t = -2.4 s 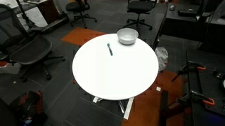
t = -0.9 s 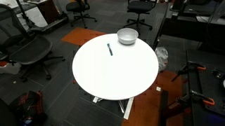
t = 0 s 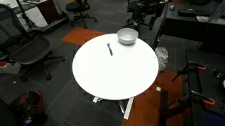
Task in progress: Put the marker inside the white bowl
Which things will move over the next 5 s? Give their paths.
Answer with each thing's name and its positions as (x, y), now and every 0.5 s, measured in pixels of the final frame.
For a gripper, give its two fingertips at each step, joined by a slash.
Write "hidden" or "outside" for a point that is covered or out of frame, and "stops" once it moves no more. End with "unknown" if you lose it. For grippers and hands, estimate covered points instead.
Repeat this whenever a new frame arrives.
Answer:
gripper: (149, 26)/(136, 30) (138, 32)/(124, 34) (130, 34)/(116, 36) (124, 35)/(111, 37) (120, 38)/(108, 40) (116, 41)/(105, 43) (115, 43)/(104, 45) (115, 45)/(104, 47) (113, 47)/(106, 49) (111, 47)/(109, 48) (110, 45)/(107, 45)

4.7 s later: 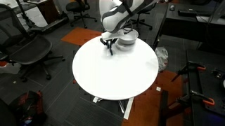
teal marker: (110, 49) (110, 43) (118, 36) (127, 32) (129, 31) (131, 30) (132, 30) (129, 31) (127, 32) (126, 36) (126, 37)
gripper: (111, 47)/(108, 48) (110, 41)/(107, 41) (118, 34)/(115, 34) (127, 30)/(125, 30) (132, 28)/(129, 28) (132, 26)/(130, 27) (132, 28)/(130, 28) (130, 28)/(127, 28) (129, 28)/(124, 28) (131, 26)/(120, 26) (131, 23)/(120, 23)

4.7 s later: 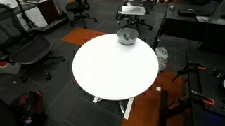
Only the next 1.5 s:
gripper: (130, 25)/(120, 25) (132, 22)/(121, 22) (141, 20)/(128, 22) (148, 19)/(135, 22)

